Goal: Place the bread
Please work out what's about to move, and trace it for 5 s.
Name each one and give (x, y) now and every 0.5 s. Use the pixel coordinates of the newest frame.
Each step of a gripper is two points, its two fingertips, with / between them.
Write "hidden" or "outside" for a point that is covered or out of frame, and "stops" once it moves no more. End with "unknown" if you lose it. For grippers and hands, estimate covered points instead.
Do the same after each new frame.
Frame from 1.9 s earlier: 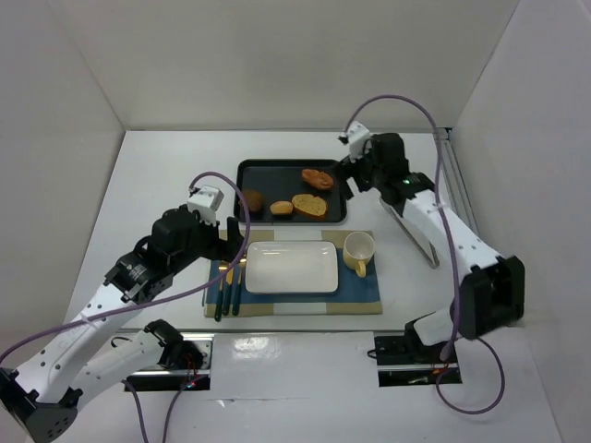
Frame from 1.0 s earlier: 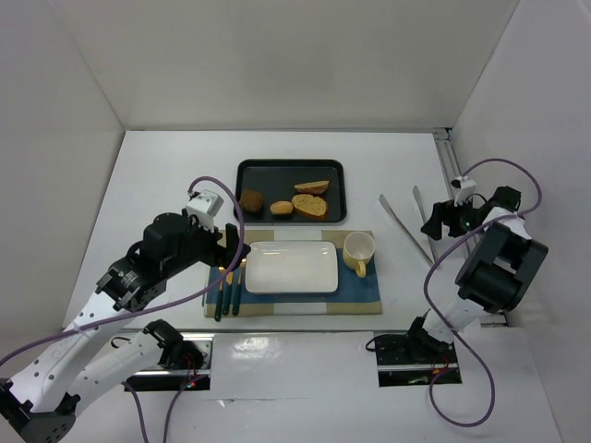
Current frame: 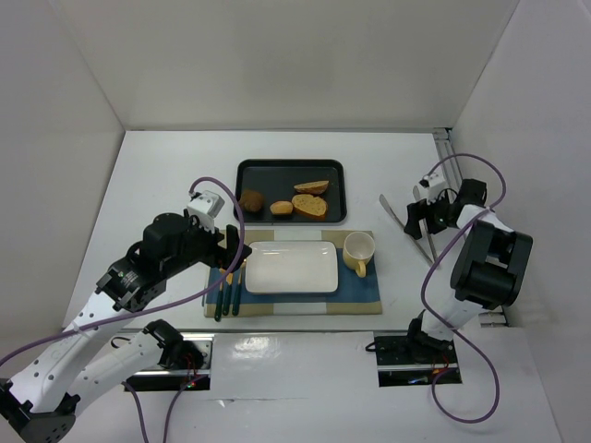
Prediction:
metal tongs: (415, 225) (413, 226) (414, 225) (417, 226) (419, 185) (355, 183) (323, 192) (316, 203) (316, 208) (316, 210) (316, 213)
right gripper: (410, 237)/(427, 229) (409, 243)/(428, 236) (412, 244)/(429, 237) (419, 239)/(430, 234) (422, 200)/(431, 191) (372, 201)/(371, 184) (335, 208)/(334, 190) (322, 216)/(324, 200) (324, 222)/(325, 205) (325, 226)/(326, 208) (325, 227)/(326, 210)

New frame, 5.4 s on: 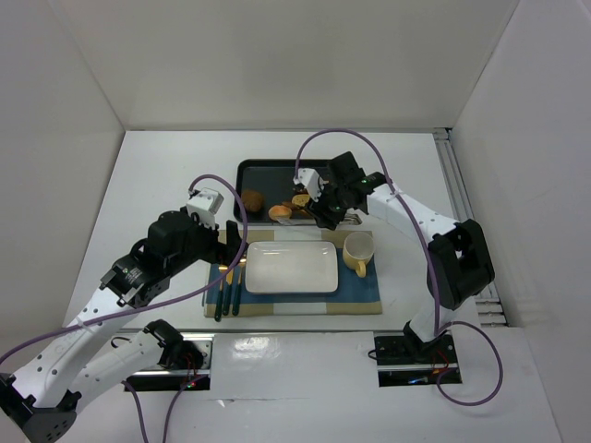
metal tongs: (317, 216) (313, 214) (315, 218) (323, 239) (332, 262) (344, 225) (342, 212) (335, 209) (332, 210) (331, 205) (340, 223)
small round bun: (280, 213) (277, 213) (276, 218) (276, 240) (279, 266) stops
large bread slice: (308, 205) (308, 205) (308, 205) (308, 205) (308, 205) (308, 205) (308, 205) (306, 204) (304, 204) (300, 197) (303, 217)
right gripper: (325, 228)/(326, 211) (323, 224)/(324, 209) (328, 225)/(327, 213) (336, 248)/(334, 232) (343, 272)/(339, 252) (356, 239)/(353, 219) (351, 224)/(349, 206) (341, 219)/(341, 204) (334, 218)/(336, 204) (333, 212)/(335, 200) (345, 231)/(344, 218)

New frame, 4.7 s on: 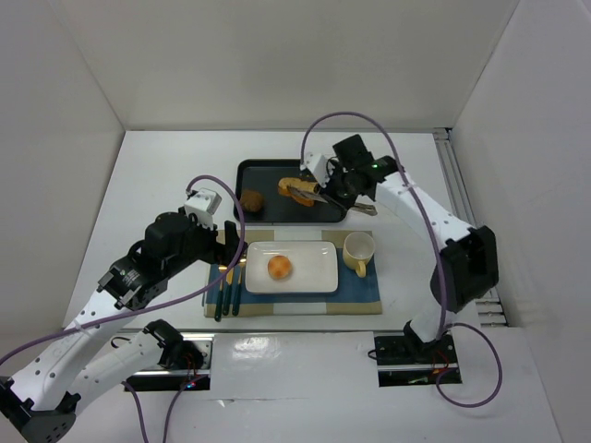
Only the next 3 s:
metal tongs: (331, 200) (347, 240) (350, 255) (349, 262) (356, 231) (394, 203) (409, 215)
large bread slice: (297, 191) (308, 236) (310, 257) (307, 269) stops
right gripper: (335, 208)/(337, 195) (352, 247)/(350, 234) (355, 263)/(352, 249) (352, 271)/(347, 254) (365, 246)/(362, 226) (398, 220)/(400, 203) (411, 228)/(422, 220)

